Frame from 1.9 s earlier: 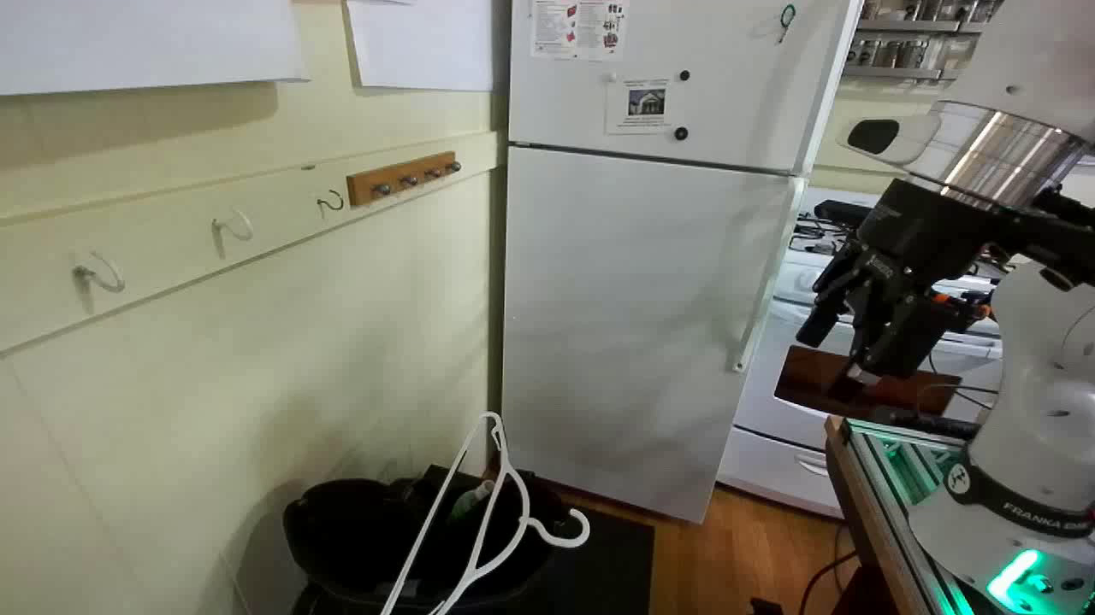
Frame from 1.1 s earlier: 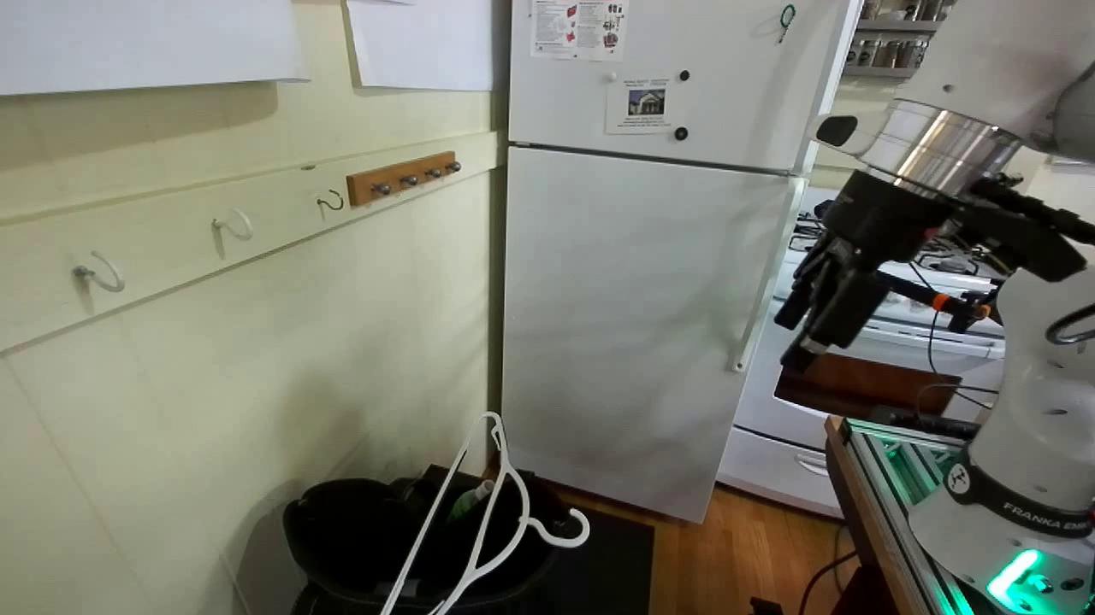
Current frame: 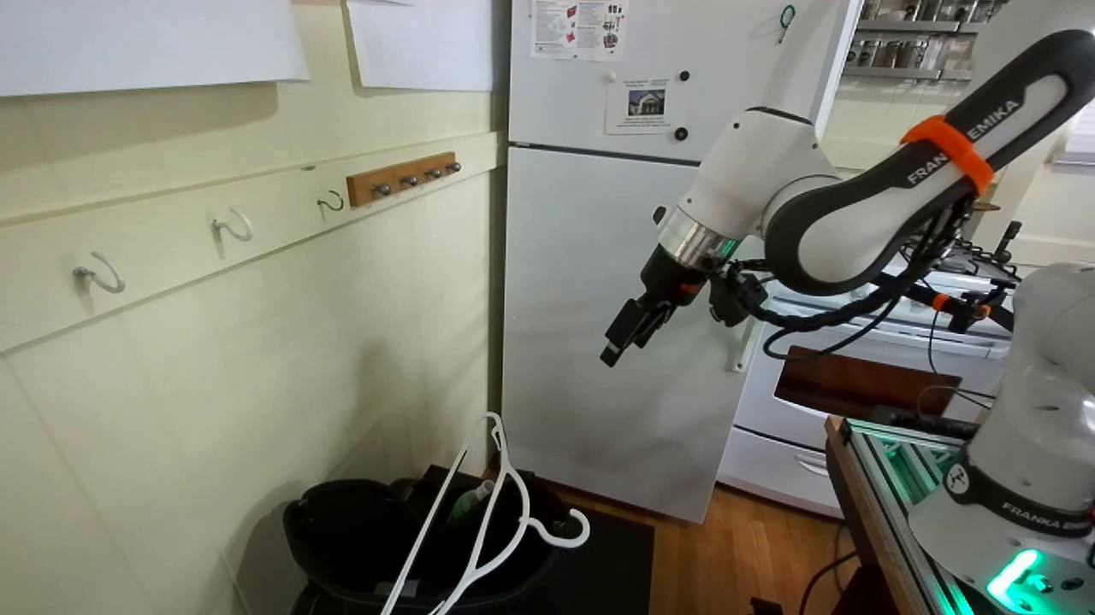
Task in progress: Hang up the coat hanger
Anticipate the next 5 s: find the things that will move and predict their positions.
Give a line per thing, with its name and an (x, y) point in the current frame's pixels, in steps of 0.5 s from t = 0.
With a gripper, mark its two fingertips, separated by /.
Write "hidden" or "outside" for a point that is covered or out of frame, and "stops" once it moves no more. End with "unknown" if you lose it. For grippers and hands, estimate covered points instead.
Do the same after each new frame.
gripper: (635, 344)/(608, 363) (630, 344)/(603, 362) (621, 369)/(596, 390) (603, 404)/(579, 432) (579, 404)/(550, 426) (560, 403)/(528, 421) (539, 411)/(506, 428) (516, 415)/(480, 428) (511, 412)/(474, 423) (521, 416)/(484, 430) (523, 424)/(486, 440)

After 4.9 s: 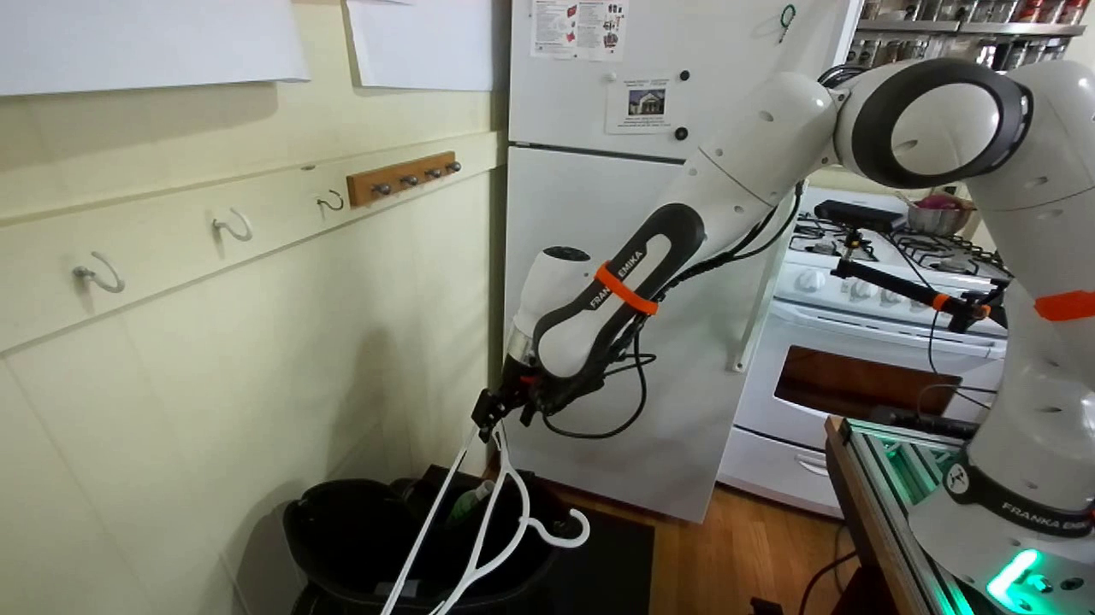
gripper: (523, 423)/(486, 438) (520, 424)/(483, 441) (511, 424)/(477, 446) (527, 421)/(495, 446) (558, 420)/(530, 450) (543, 415)/(513, 440) (525, 404)/(490, 420) (521, 399)/(482, 409) (518, 409)/(476, 415) (513, 420)/(469, 424) (505, 424)/(461, 427)

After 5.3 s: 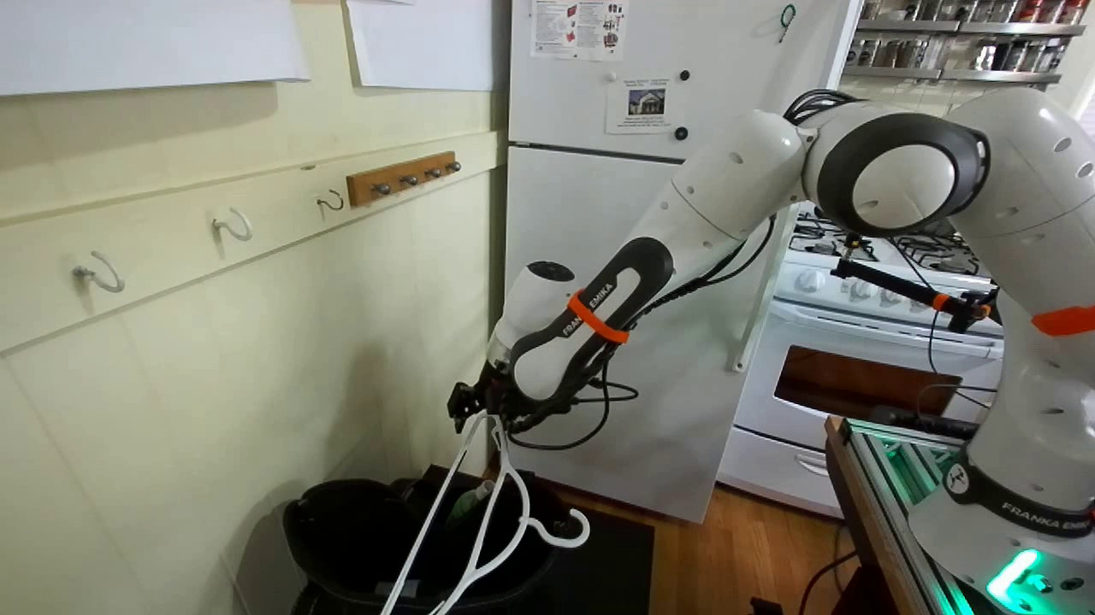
white plastic coat hanger: (477, 530) (496, 529) (496, 528) (493, 518) (500, 518) (507, 518) (512, 516) (520, 514) (527, 519) stops
gripper: (501, 427)/(460, 429) (491, 427)/(462, 429) (492, 426)/(462, 427) (481, 428)/(472, 428) (478, 429)/(473, 429) (470, 427)/(464, 427) (462, 414)/(457, 414) (461, 407)/(456, 408) (466, 420)/(460, 421) (478, 432)/(461, 436) (492, 434)/(450, 445)

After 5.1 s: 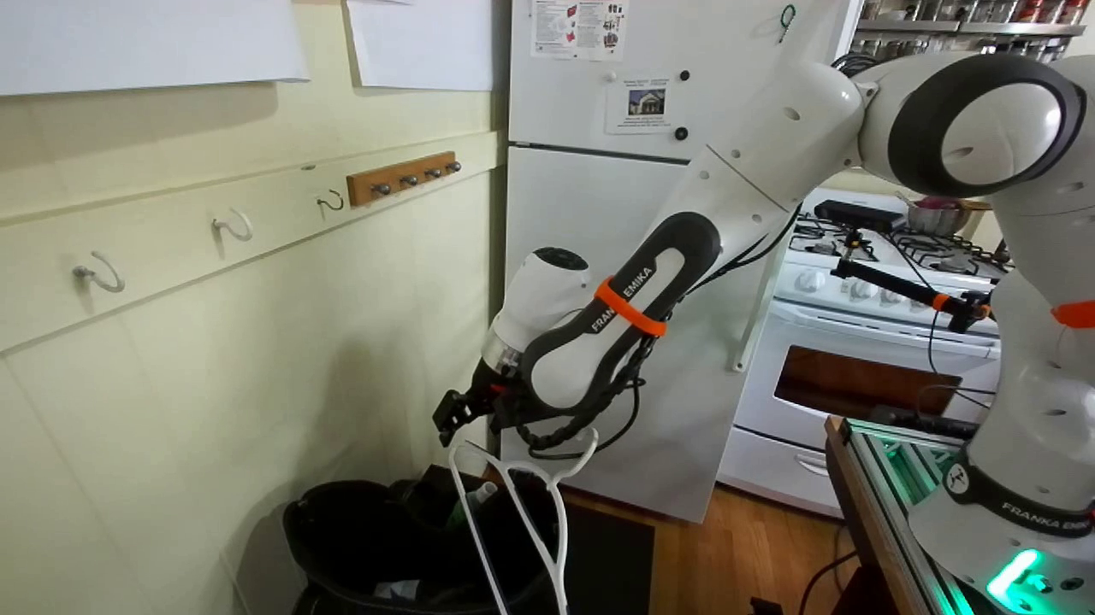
white plastic coat hanger: (524, 528) (527, 526) (542, 523) (569, 517) (594, 502) (639, 463) (632, 434) (632, 421) (641, 413) (651, 405) (650, 381)
gripper: (491, 430)/(446, 442) (486, 427)/(440, 438) (487, 416)/(441, 426) (483, 408)/(437, 415) (485, 379)/(439, 383) (527, 359)/(484, 368) (558, 336)/(520, 354) (566, 324)/(531, 347) (574, 310)/(540, 336) (578, 296)/(545, 323) (580, 276)/(545, 303)

